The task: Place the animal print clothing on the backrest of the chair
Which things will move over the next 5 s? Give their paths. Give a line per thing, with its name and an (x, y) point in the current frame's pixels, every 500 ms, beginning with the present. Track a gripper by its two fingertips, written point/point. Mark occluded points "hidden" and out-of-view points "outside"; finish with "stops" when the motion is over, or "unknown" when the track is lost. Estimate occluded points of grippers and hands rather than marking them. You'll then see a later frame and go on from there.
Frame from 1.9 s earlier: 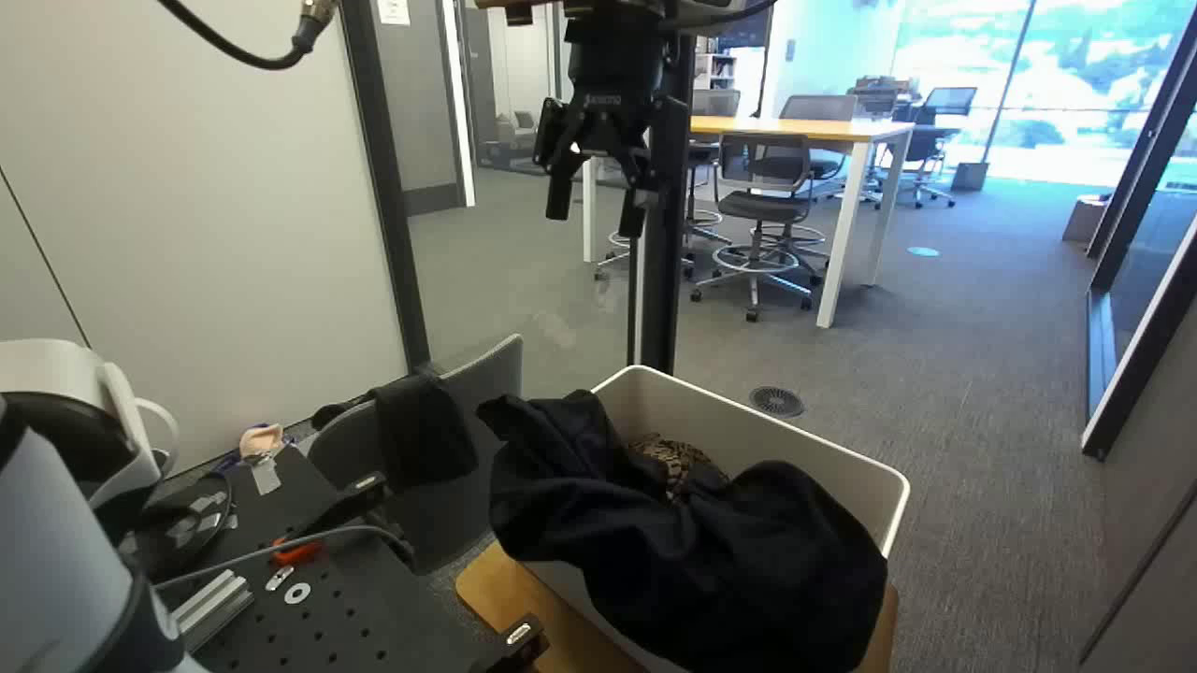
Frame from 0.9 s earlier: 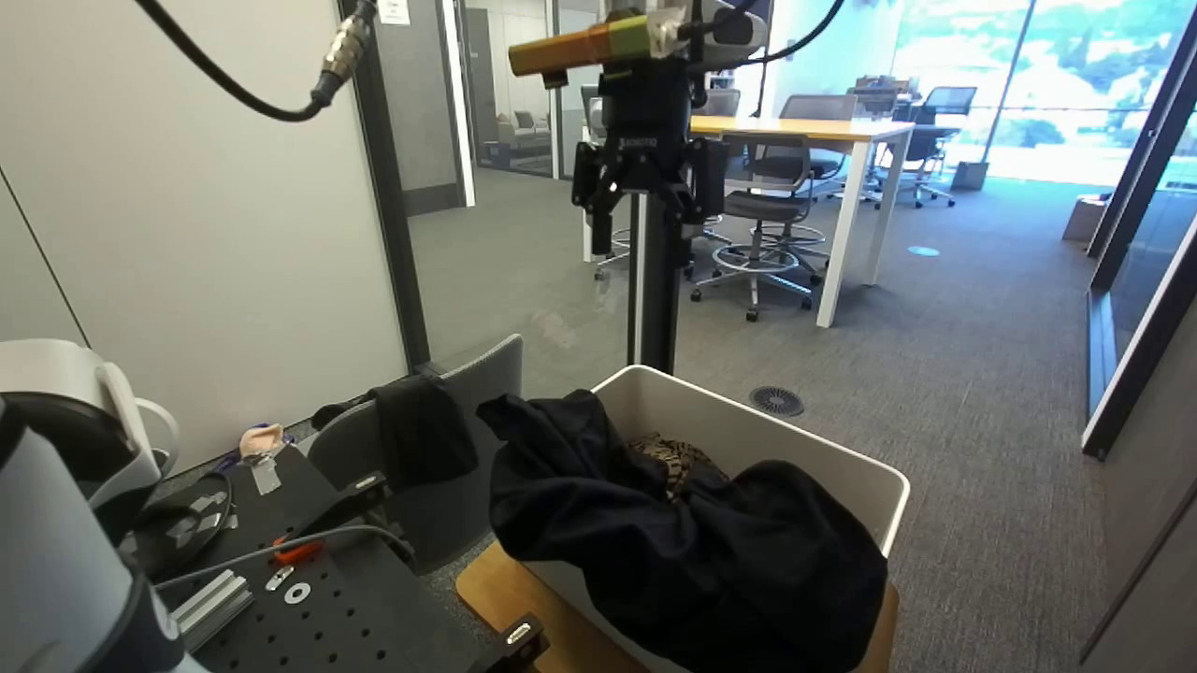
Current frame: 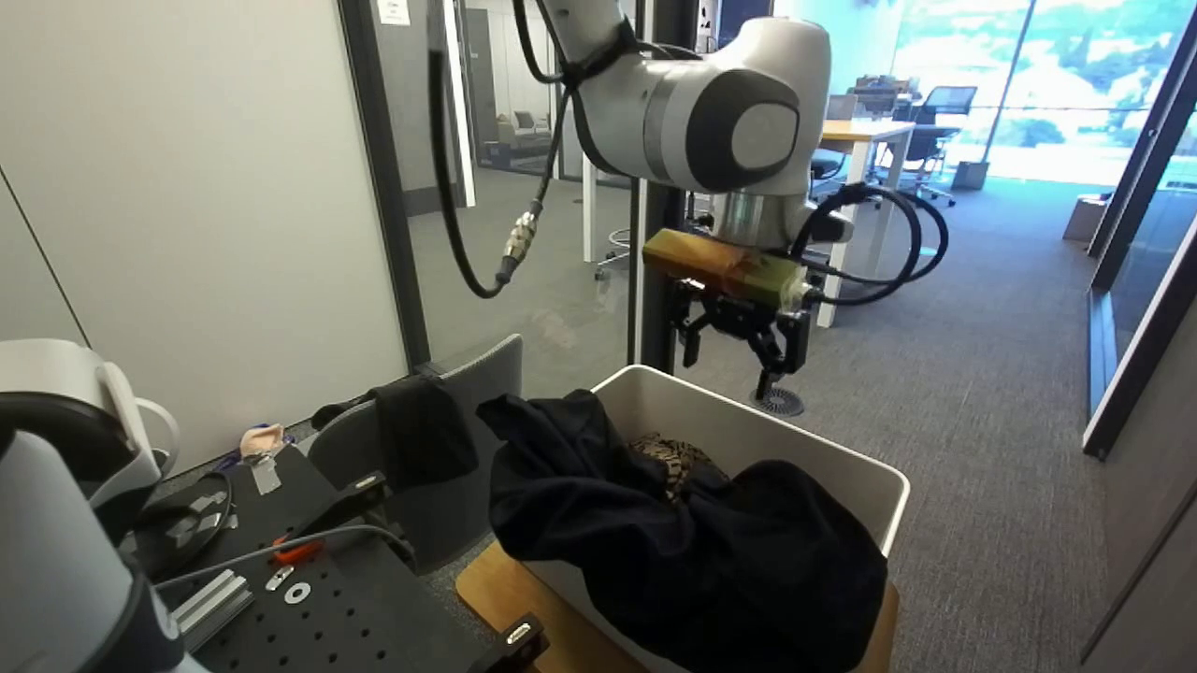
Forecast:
gripper: (759, 395)/(691, 367) (734, 432)/(674, 398) (713, 471)/(657, 436) (730, 488)/(671, 458) (731, 493)/(674, 466) (730, 489)/(673, 463) (724, 489)/(667, 463) (694, 513)/(642, 488) (677, 508)/(653, 496) stops

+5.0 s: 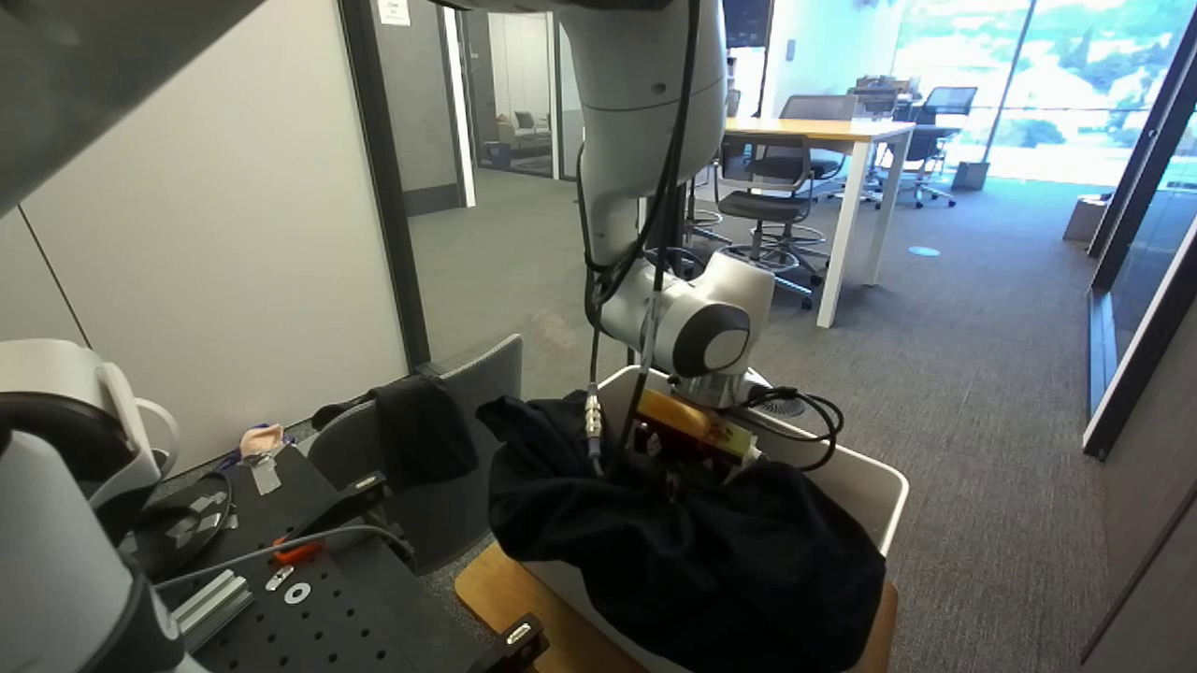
animal print clothing: (664, 490) (653, 467) (625, 400) (582, 323) (499, 284) (483, 299) (467, 314) (461, 328) (464, 340) (469, 352) (474, 360)
gripper: (673, 505)/(655, 496) (655, 469)/(637, 461) (630, 378)/(611, 372) (588, 293)/(568, 290) (514, 247)/(494, 245) (474, 241)/(454, 240) (466, 270)/(447, 268) (472, 295)/(454, 292) (476, 309)/(459, 307) (481, 337)/(465, 335) (491, 346)/(472, 344)

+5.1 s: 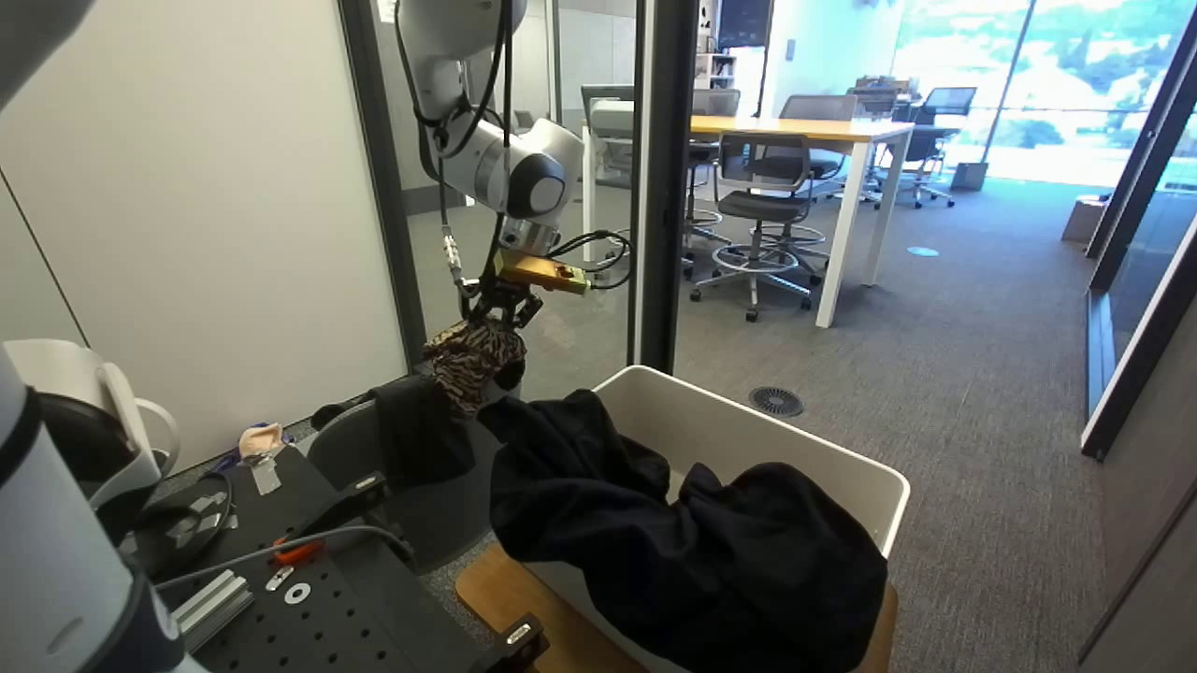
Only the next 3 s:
gripper: (494, 345)/(471, 342) (516, 340)/(467, 334) (526, 330)/(475, 325) (523, 298)/(464, 293) (509, 236)/(440, 233) (484, 166)/(417, 171) (377, 135)/(323, 152)

